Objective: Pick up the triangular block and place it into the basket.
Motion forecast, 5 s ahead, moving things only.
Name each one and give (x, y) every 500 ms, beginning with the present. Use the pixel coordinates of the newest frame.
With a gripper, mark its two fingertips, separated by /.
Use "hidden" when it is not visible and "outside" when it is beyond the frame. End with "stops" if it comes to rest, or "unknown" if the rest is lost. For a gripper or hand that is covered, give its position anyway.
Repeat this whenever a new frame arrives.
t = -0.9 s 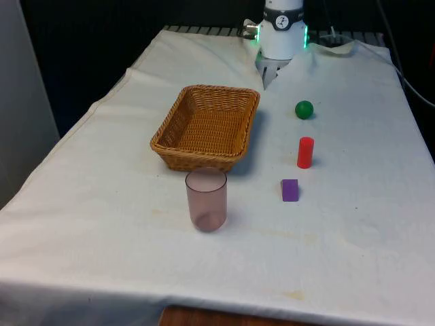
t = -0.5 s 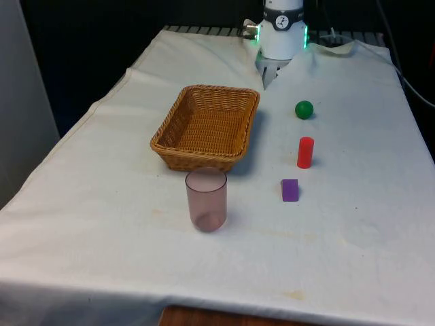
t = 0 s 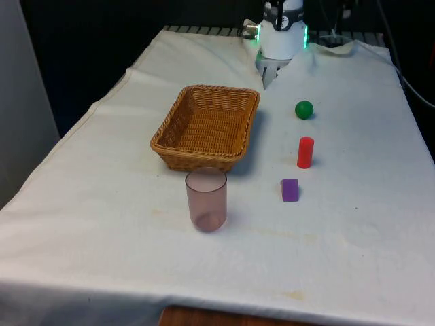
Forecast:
purple triangular block: (290, 190) (290, 190) (290, 190) (290, 190) (290, 190) (290, 190) (290, 190) (290, 190) (289, 189) (287, 181) (290, 157)
black two-finger gripper: (279, 29)/(338, 33) (291, 54)/(348, 59) (279, 84)/(335, 92) (269, 116)/(323, 124) (273, 147)/(325, 155) (269, 162)/(319, 170) (263, 173)/(313, 179) (263, 180)/(308, 185) (272, 184)/(299, 187) (277, 177)/(296, 179) (280, 153)/(299, 155)

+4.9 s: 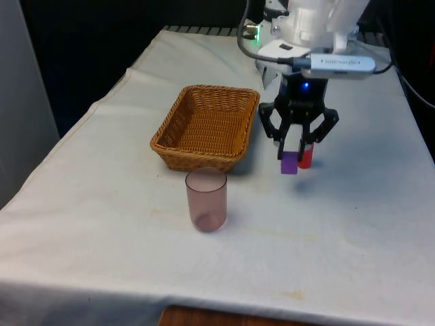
purple triangular block: (290, 162) (291, 136) (283, 119) (263, 112) (239, 108) (216, 107) (202, 115) (195, 127) (194, 132) (196, 137) (196, 139)
black two-finger gripper: (279, 158)/(299, 160) (280, 132)/(301, 134) (273, 115)/(293, 117) (254, 107)/(273, 109) (231, 104)/(249, 106) (208, 103)/(225, 106) (193, 111)/(211, 115) (187, 122)/(204, 126) (187, 128)/(204, 133) (186, 129)/(211, 134) (182, 126)/(218, 132)

